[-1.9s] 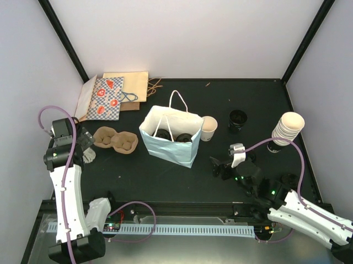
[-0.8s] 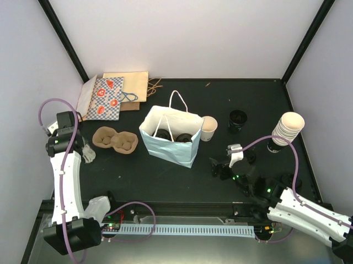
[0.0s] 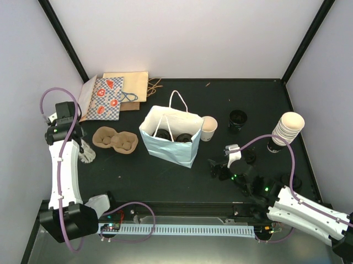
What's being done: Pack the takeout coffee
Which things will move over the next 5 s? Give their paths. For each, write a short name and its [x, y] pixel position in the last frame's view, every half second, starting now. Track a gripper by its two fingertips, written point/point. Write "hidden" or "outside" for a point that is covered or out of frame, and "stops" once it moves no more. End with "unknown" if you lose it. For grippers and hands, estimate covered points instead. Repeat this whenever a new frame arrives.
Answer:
white wrapped straw: hidden hidden hidden [64, 127] [89, 121] [114, 115] [133, 110] [145, 108] [146, 115] [146, 129] [146, 130]
robot's left gripper: [62, 141]/[68, 136] [69, 137]/[70, 137] [60, 126]/[60, 126] [46, 114]/[47, 113] [94, 103]/[94, 103] [106, 102]/[106, 102] [113, 96]/[113, 96] [132, 92]/[132, 92] [137, 97]/[137, 97] [123, 100]/[138, 90] [71, 129]/[92, 118]

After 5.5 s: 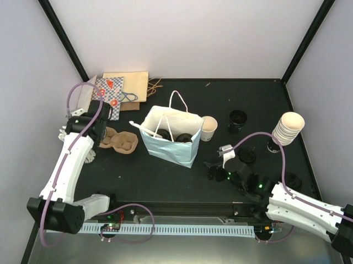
white wrapped straw: hidden hidden hidden hidden hidden hidden hidden [72, 108] [99, 105] [127, 105] [134, 116]
robot's left gripper: [73, 140]/[86, 134] [78, 145]/[91, 140] [67, 146]/[75, 142] [66, 143]/[73, 140] [66, 141]/[69, 139] [66, 136]/[66, 136] [66, 127]/[67, 127] [64, 114]/[64, 114] [80, 109]/[80, 109] [104, 109]/[104, 109] [111, 121]/[112, 121]

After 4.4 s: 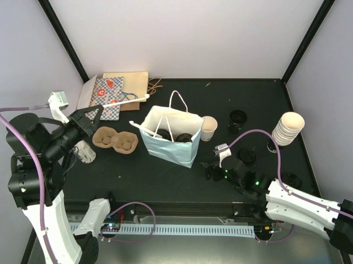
white wrapped straw: [125, 102] [133, 114] [136, 121] [146, 126] [148, 131] stops
robot's left gripper: [101, 106]/[101, 106] [110, 117]/[110, 117] [113, 123]/[113, 123] [125, 124]/[125, 124] [124, 122]/[139, 115] [95, 112]/[119, 107] [98, 133]/[122, 130] [91, 135]/[111, 126] [94, 139]/[114, 133] [96, 137]/[116, 132] [98, 130]/[118, 127]
robot's right gripper: [201, 164]/[219, 157] [201, 164]/[219, 156] [201, 163]/[219, 156] [201, 163]/[219, 156] [202, 163]/[220, 155] [211, 150]/[232, 145] [232, 125]/[257, 126] [248, 118]/[271, 124] [246, 128]/[266, 131] [243, 129]/[262, 130] [240, 121]/[260, 120]

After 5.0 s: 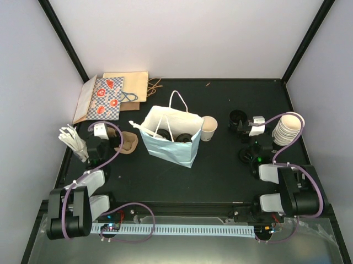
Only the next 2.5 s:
robot's left gripper: [98, 130]/[118, 127] [101, 123]/[121, 121] [106, 121]/[126, 121] [103, 124]/[124, 123] [107, 124]/[127, 124] [106, 122]/[127, 122]

